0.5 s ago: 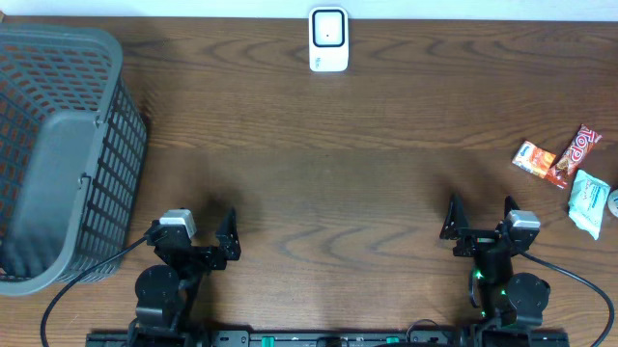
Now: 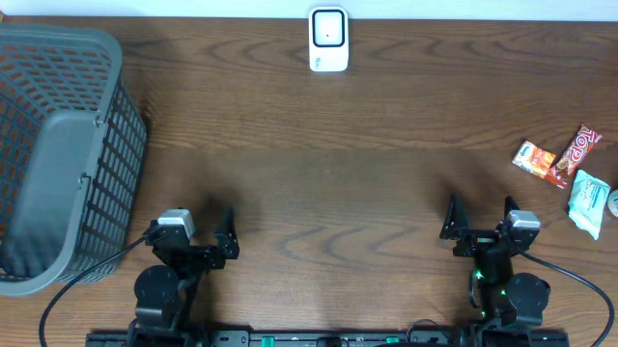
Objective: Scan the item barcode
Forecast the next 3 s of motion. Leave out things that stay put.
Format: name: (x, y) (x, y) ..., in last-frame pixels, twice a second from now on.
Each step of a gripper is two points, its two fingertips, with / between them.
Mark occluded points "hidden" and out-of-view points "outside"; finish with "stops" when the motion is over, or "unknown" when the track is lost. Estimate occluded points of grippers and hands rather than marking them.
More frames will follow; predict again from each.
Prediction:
robot's left gripper: (182, 209)/(228, 209) (162, 200)/(210, 195) stops

